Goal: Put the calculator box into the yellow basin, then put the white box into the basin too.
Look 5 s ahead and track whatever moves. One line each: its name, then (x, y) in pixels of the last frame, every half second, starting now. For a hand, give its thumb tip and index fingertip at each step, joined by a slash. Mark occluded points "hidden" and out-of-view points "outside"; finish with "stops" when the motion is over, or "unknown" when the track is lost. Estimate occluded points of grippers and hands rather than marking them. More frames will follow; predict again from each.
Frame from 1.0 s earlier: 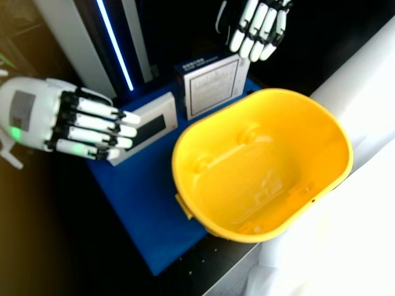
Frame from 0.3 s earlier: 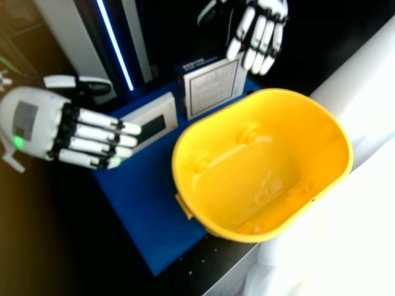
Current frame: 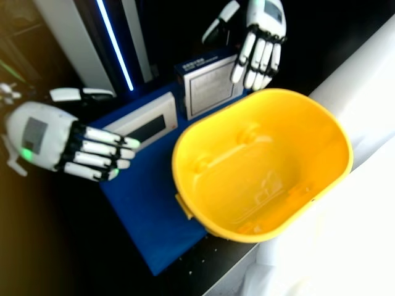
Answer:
blue and white calculator box: (212, 83) (211, 82) (218, 75) (204, 40) (213, 5) (260, 3) (279, 100) (275, 125) (272, 150) (265, 161) (255, 162)
white box with gray panel: (138, 128) (136, 126) (134, 119) (134, 114) (136, 117) (138, 122) (143, 118) (145, 116) (146, 114) (145, 96) (141, 69)
left robot hand: (115, 96)/(139, 144) (115, 118)/(141, 149) (112, 124)/(138, 140) (112, 120)/(137, 136) (114, 122)/(139, 138) (116, 125)/(141, 140) (122, 123)/(147, 138) (124, 122)/(149, 135) (125, 120)/(151, 133) (122, 104)/(149, 116) (116, 78)/(145, 89)
right robot hand: (203, 43)/(234, 82) (211, 52)/(235, 99) (226, 51)/(230, 76) (216, 18)/(226, 38) outside outside (293, 62)/(315, 90) (289, 83)/(328, 117) (285, 105)/(342, 145) (297, 107)/(360, 144) (318, 96)/(382, 125)

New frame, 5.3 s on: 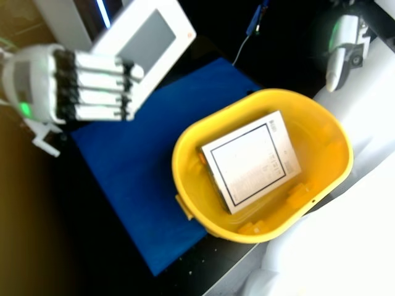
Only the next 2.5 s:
white box with gray panel: (138, 52) (173, 50) (208, 48) (236, 56) (254, 82) (259, 137)
left robot hand: (112, 63)/(143, 72) (144, 66)/(178, 72) (175, 68)/(213, 73) (206, 80)/(244, 86) (233, 105)/(267, 118) (231, 100)/(301, 114)
right robot hand: (330, 90)/(394, 114) (328, 101)/(394, 129) (326, 112)/(394, 144) (325, 119)/(394, 153) outside outside

